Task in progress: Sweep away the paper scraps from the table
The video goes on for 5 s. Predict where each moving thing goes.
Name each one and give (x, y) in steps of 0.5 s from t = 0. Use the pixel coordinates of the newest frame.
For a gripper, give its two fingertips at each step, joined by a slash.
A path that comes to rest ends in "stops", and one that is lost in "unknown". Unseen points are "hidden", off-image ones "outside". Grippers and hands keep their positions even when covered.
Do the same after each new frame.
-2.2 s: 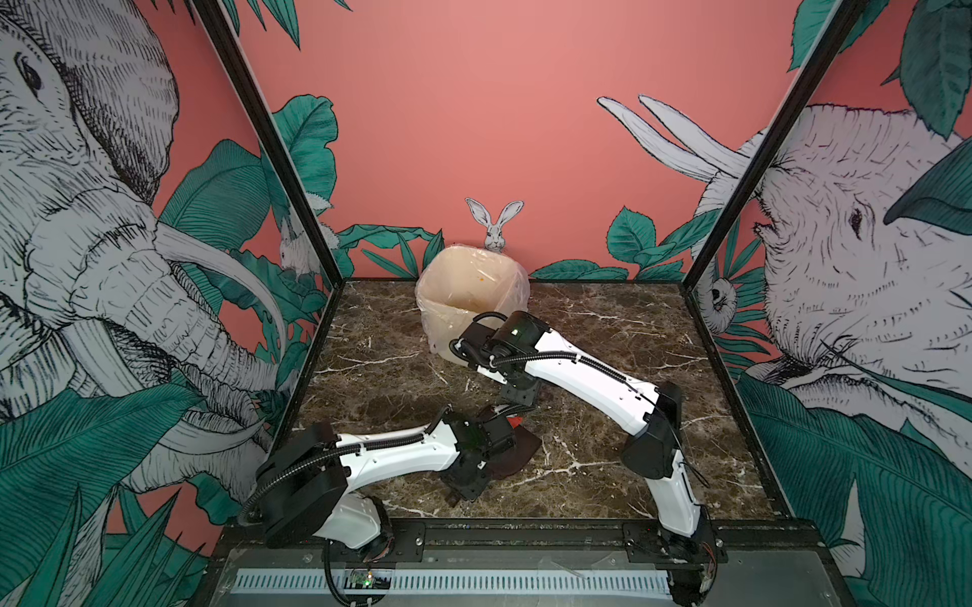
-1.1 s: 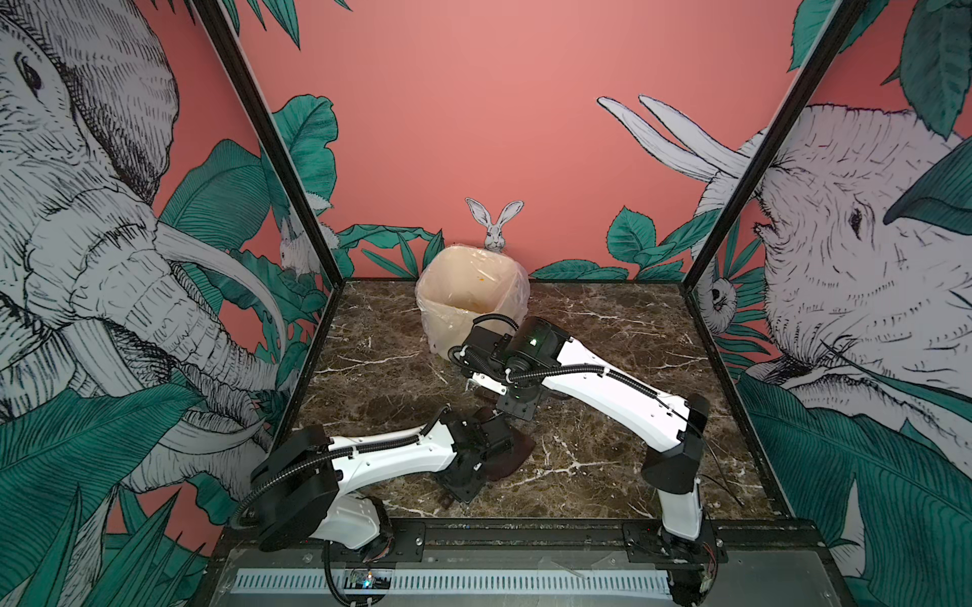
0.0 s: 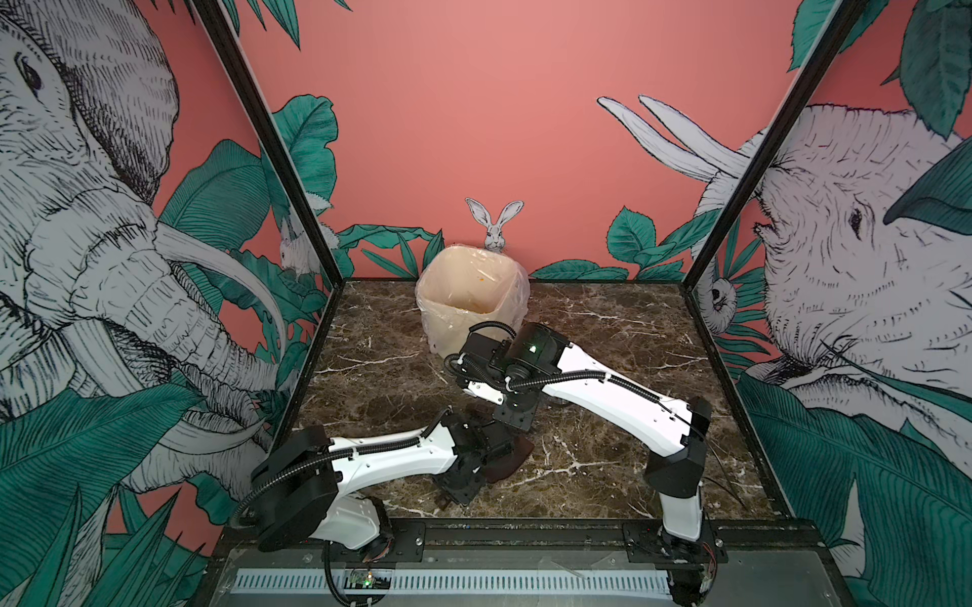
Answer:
dark brown dustpan: (497, 452) (503, 443) (503, 432) (504, 422) (505, 408) (496, 378) (484, 342) (458, 312) (434, 284) (434, 279) (449, 282)
dark brown hand brush: (506, 419) (515, 398) (538, 390) (560, 383) (586, 387) (586, 395) (585, 396) (583, 397) (582, 398) stops
red paper scrap: hidden (515, 426) (515, 421) (515, 416) (516, 403) (507, 371) (487, 338) (461, 308) (436, 279) (436, 275) (455, 284)
white paper scrap: hidden (494, 420) (497, 409) (500, 398) (502, 385) (494, 360) (475, 324) (451, 296) (428, 270) (430, 266) (452, 274)
left gripper: (463, 483)/(472, 489) (472, 476)/(481, 483) (474, 470)/(483, 477) (476, 464)/(485, 471) (478, 452)/(487, 458) (465, 421)/(474, 427) (446, 378)/(456, 384) (424, 340)/(432, 347) (403, 303)/(410, 311) (404, 298)/(411, 305) (422, 298)/(429, 306)
right gripper: (509, 419)/(518, 422) (522, 405)/(532, 410) (545, 396)/(553, 402) (567, 388)/(574, 394) (601, 387)/(606, 395) (611, 390)/(614, 398) stops

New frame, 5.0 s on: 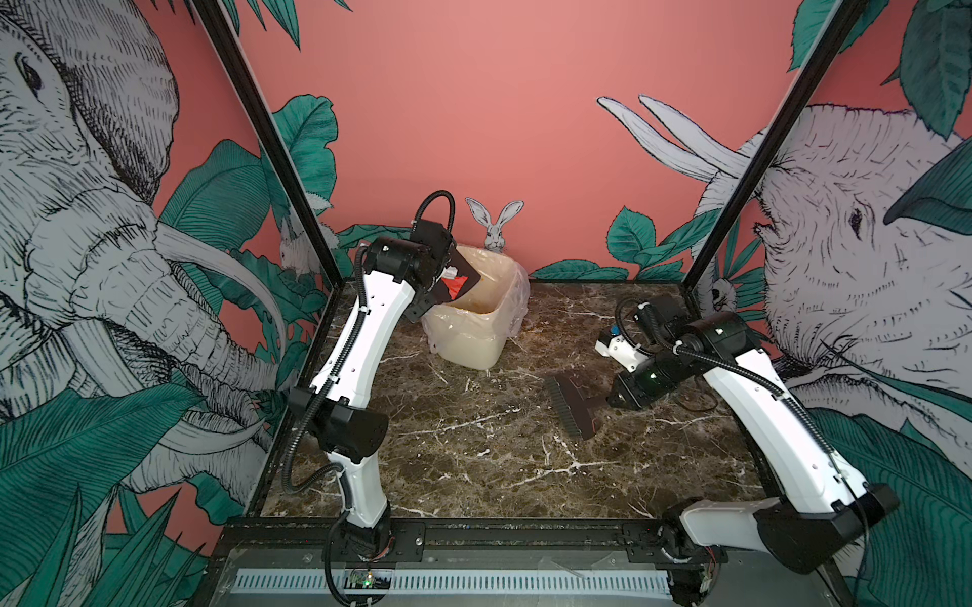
dark brown dustpan: (448, 282) (456, 278) (469, 263) (468, 257) (493, 230) (545, 283) (545, 348) (544, 368) (540, 376) (530, 390) (527, 400)
dark brown hand brush: (582, 405) (585, 407) (585, 405) (585, 404) (593, 393) (604, 367) (604, 371) (603, 378) (591, 389) stops
red paper scrap: (454, 284) (460, 285) (486, 301) hidden hidden hidden hidden hidden hidden hidden hidden
white paper scrap: (450, 273) (486, 282) hidden hidden hidden hidden hidden hidden hidden hidden hidden
left gripper: (421, 299)/(428, 307) (434, 291)/(443, 297) (456, 289)/(465, 293) (455, 286)/(464, 290) (475, 271)/(484, 275) (514, 322)/(522, 328) (515, 382)/(522, 388) (515, 402)/(522, 409) (514, 412)/(521, 418) (511, 427)/(520, 433) (499, 434)/(508, 440)
right gripper: (609, 398)/(612, 405) (611, 398)/(614, 405) (611, 396)/(614, 404) (612, 396)/(615, 404) (617, 387)/(620, 394) (631, 364)/(633, 371) (635, 371)/(636, 379) (635, 385)/(634, 394) (643, 390)/(637, 401) (645, 390)/(638, 402) (638, 383)/(632, 397)

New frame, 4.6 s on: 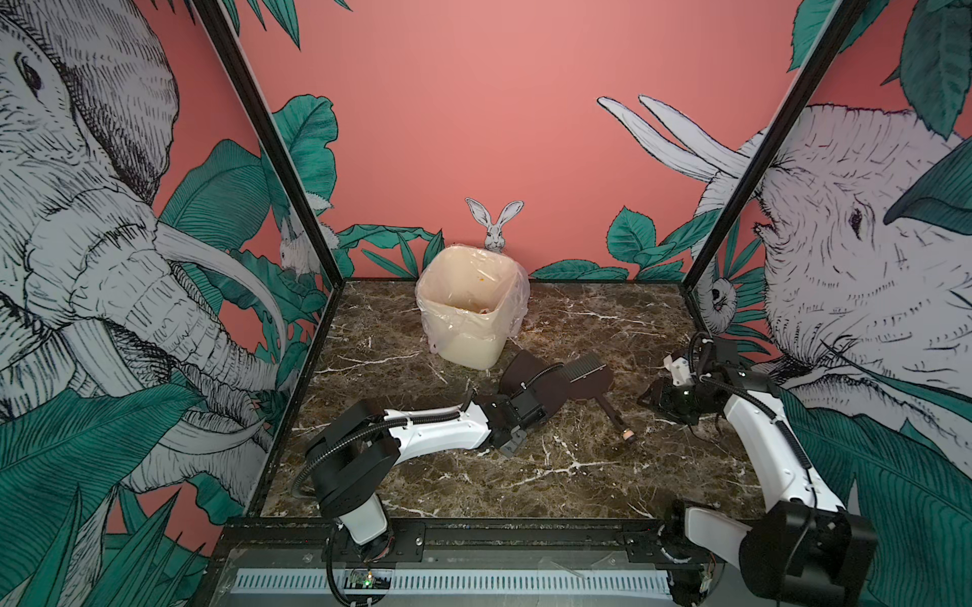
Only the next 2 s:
left gripper: (510, 429)/(519, 436) (498, 435)/(507, 441) (430, 381)/(448, 385) (387, 372)/(407, 373) (390, 369)/(409, 370)
right gripper: (646, 390)/(638, 402) (637, 382)/(632, 396) (627, 361)/(624, 375) (623, 369)/(621, 385) (620, 376)/(618, 393)

